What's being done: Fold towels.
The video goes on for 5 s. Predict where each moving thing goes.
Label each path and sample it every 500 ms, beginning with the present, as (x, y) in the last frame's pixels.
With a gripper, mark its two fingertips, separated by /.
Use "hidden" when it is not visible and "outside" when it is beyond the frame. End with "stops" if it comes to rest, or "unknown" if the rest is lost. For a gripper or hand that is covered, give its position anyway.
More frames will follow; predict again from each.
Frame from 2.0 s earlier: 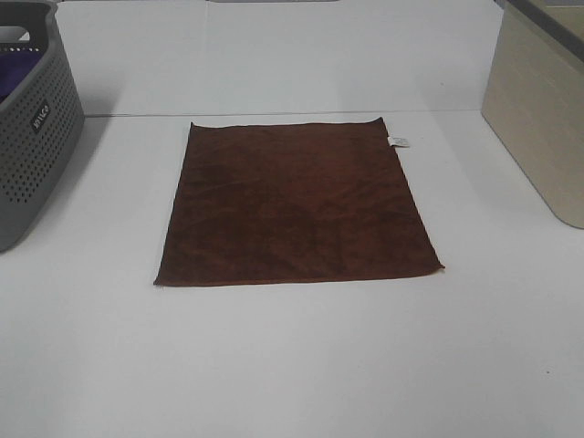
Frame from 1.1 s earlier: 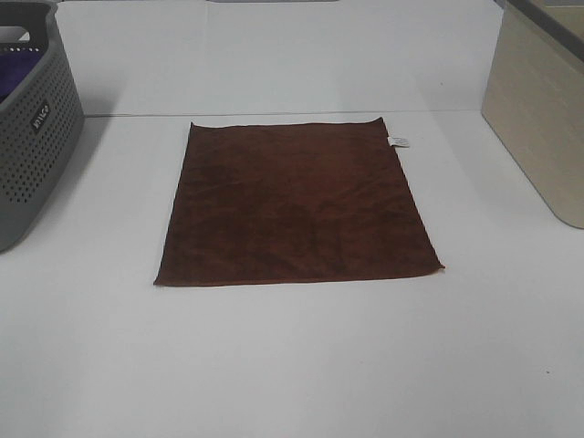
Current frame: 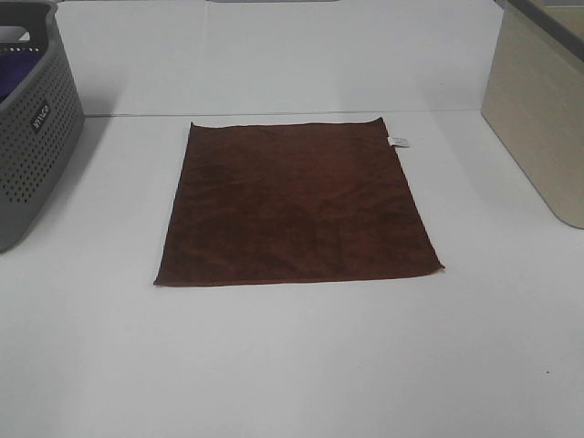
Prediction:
left gripper: outside outside outside outside outside outside outside (60, 222)/(14, 238) (150, 236)/(83, 255) (179, 229)/(124, 255) (202, 222)/(159, 258)
right gripper: outside outside outside outside outside outside outside (506, 205)/(565, 225) (436, 224)/(492, 245) (419, 223)/(466, 248) (417, 230)/(456, 258)

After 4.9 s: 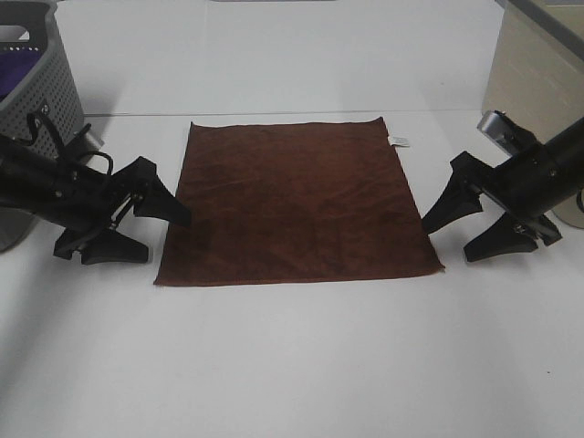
brown towel: (296, 204) (299, 204) (299, 203) (298, 227) (303, 248) (306, 251) (305, 248) (303, 245) (300, 224) (292, 204) (293, 205)
left gripper: (190, 221)/(148, 257) (233, 228)/(188, 259) (221, 254)/(201, 266) (204, 288)/(194, 294) (203, 303)/(193, 308) (206, 299)/(196, 305) (204, 292)/(195, 299) (202, 285)/(194, 293) (202, 213)/(195, 219) (203, 168)/(196, 173) (219, 172)/(201, 184)
right gripper: (424, 230)/(466, 257) (399, 233)/(431, 258) (405, 247)/(418, 258) (417, 286)/(424, 292) (433, 321)/(441, 327) (439, 327)/(447, 333) (438, 319)/(446, 326) (437, 312)/(445, 318) (420, 226)/(428, 231) (388, 174)/(395, 177) (381, 174)/(393, 177)

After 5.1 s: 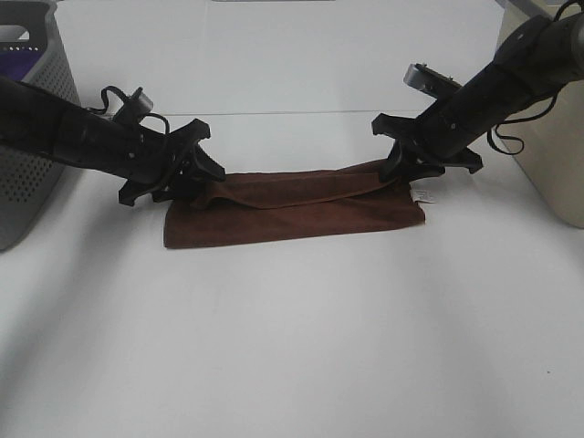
brown towel: (294, 206) (294, 207) (294, 207) (298, 205) (246, 182) (297, 181) (309, 190) (314, 188) (315, 188) (319, 189) (334, 190)
left gripper: (224, 176)/(203, 190) (221, 175)/(188, 198) (217, 174)/(174, 206) (224, 192)/(215, 198) (187, 140)/(180, 145) (300, 128)/(292, 134) (351, 146)/(319, 166) (307, 100)/(265, 141) (253, 110)/(206, 141) (252, 117)/(204, 147) (249, 122)/(201, 150)
right gripper: (381, 176)/(395, 179) (385, 177)/(423, 184) (389, 179)/(452, 190) (390, 178)/(455, 191) (390, 179)/(455, 191) (390, 179)/(455, 191) (390, 179)/(455, 191) (351, 148)/(407, 177) (288, 110)/(328, 157) (297, 148)/(339, 185) (324, 138)/(370, 170)

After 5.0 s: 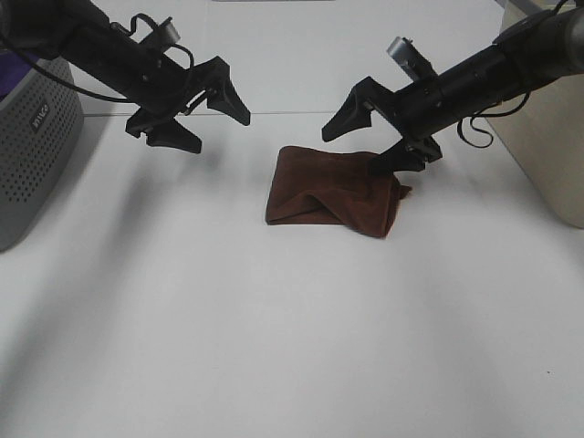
left gripper: (249, 122)/(201, 150) (231, 107)/(178, 130) (152, 39)/(83, 47) outside outside outside outside outside outside outside outside
right gripper: (324, 138)/(370, 170) (371, 132)/(429, 154) (437, 118)/(505, 137) (528, 197)/(582, 217) outside outside outside outside outside outside outside

